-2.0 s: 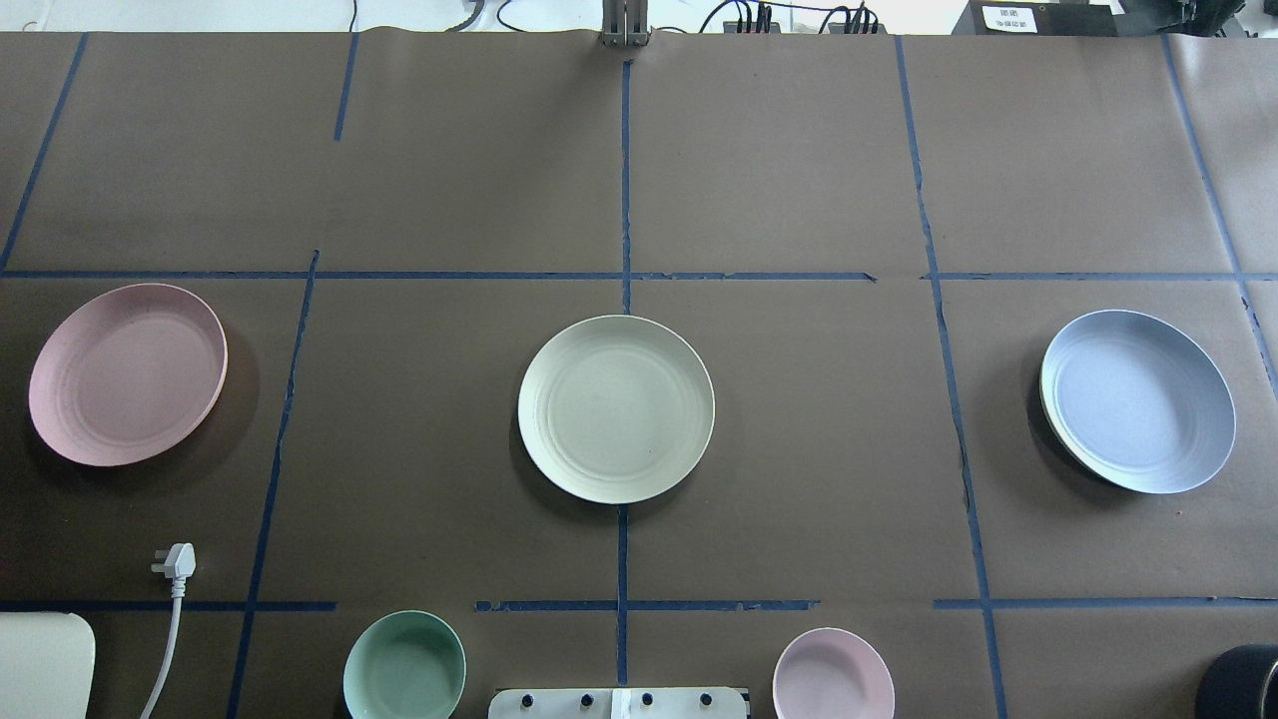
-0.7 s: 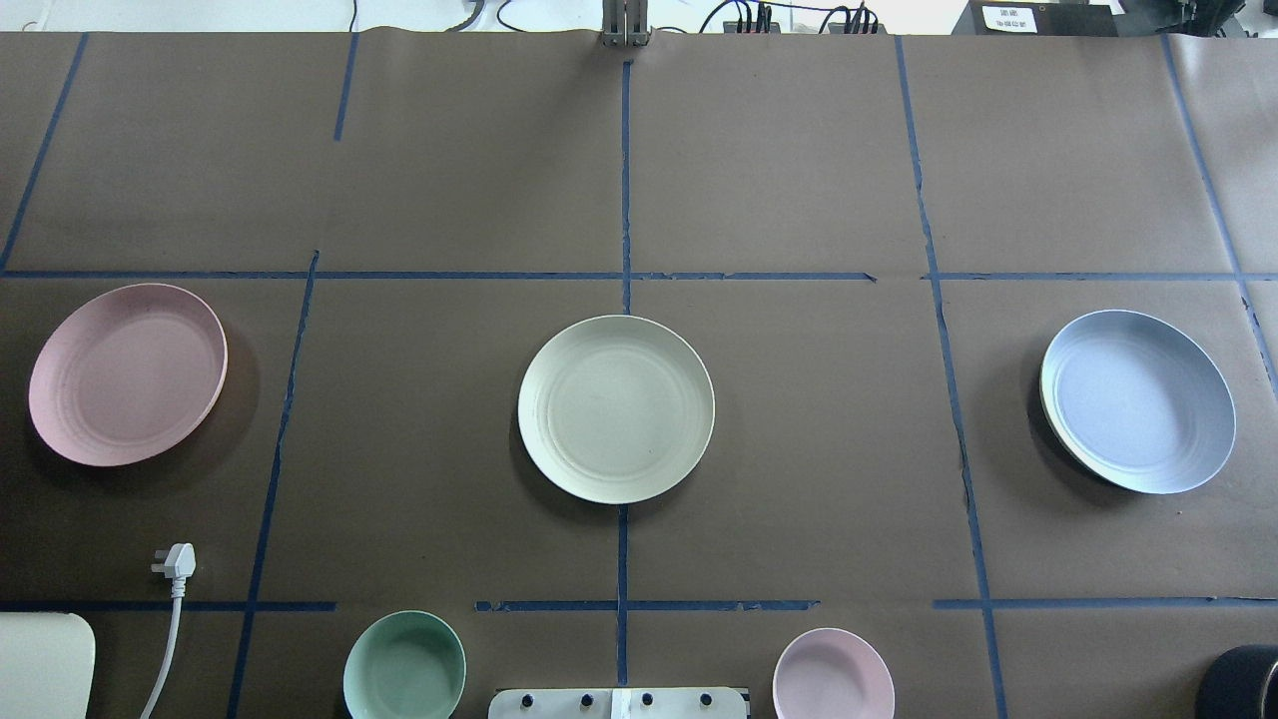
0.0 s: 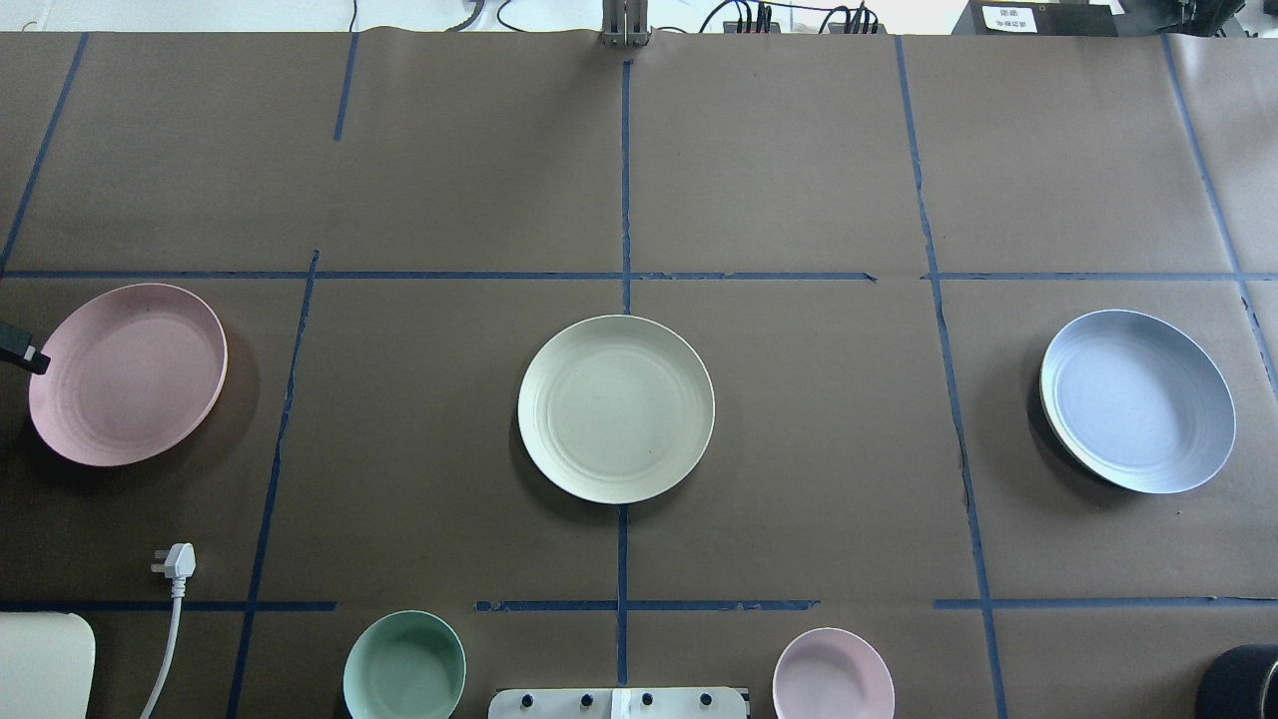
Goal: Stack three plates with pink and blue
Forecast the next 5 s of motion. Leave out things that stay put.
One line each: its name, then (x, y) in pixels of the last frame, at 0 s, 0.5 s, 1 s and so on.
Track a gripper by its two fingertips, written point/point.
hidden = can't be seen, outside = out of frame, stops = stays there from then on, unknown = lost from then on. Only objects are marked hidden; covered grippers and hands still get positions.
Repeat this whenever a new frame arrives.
pink plate: (128, 373) (128, 373) (198, 359) (315, 335) (433, 311) (557, 358) (610, 397) (619, 405) stops
robot's left gripper: outside/(44, 366) (16, 375)/(60, 374) (52, 374)/(65, 374) (109, 345)/(111, 345) (304, 296)/(307, 295) (495, 365)/(498, 365) (507, 378)/(531, 378) (471, 350)/(534, 347) (470, 344)/(534, 336) stops
robot's right gripper: outside outside outside outside outside outside outside outside (1267, 382)/outside (1237, 393)/outside (1225, 409)/(1251, 410)

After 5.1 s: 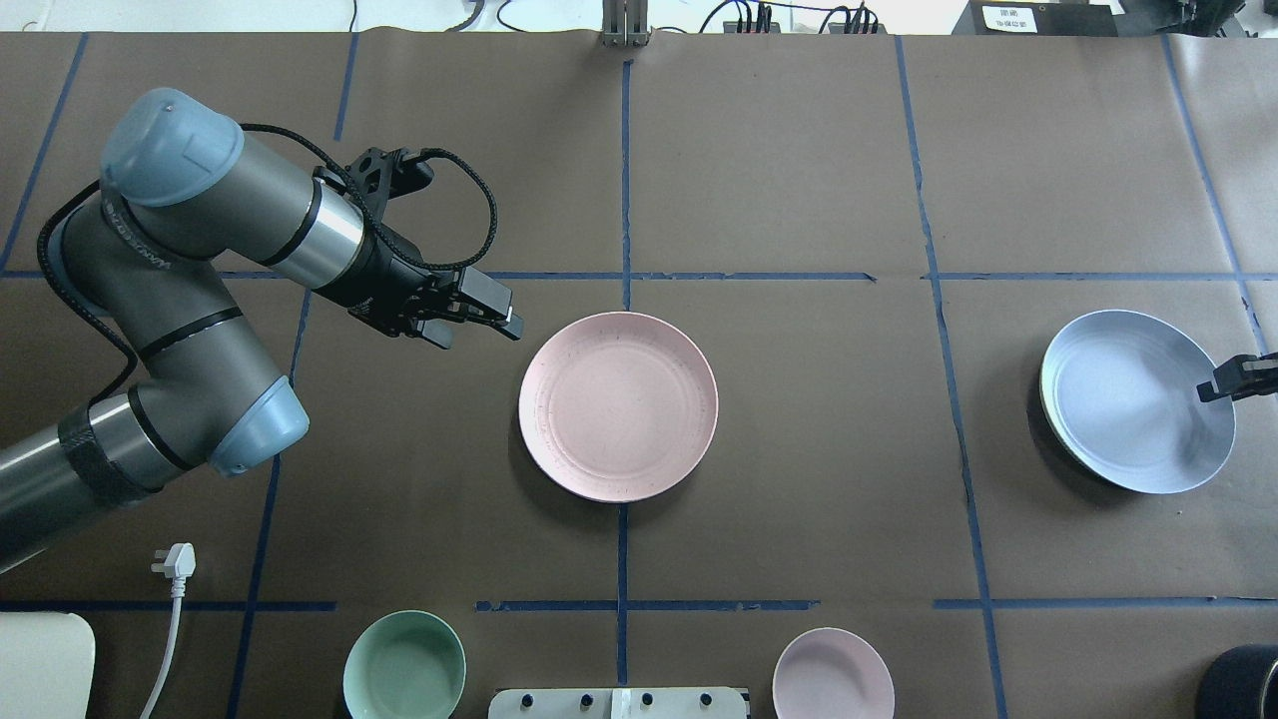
blue plate: (1138, 401) (1093, 384) (1043, 366) (844, 335) (640, 370) (630, 384) (620, 397) stops
robot's left gripper: (460, 345)/(524, 337) (455, 347)/(519, 340) (456, 345)/(520, 337) (453, 335)/(517, 327) (453, 331)/(517, 323) (453, 331)/(517, 322) (386, 295)/(449, 285) (130, 201)/(193, 218) outside outside outside
robot's right gripper: (1224, 410)/(1248, 411) (1223, 416)/(1227, 416) (1159, 376)/(1162, 376) (947, 348)/(950, 349) (749, 392)/(752, 393) (715, 405)/(732, 409) (816, 331)/(878, 352) (1112, 287)/(1181, 288) outside outside outside

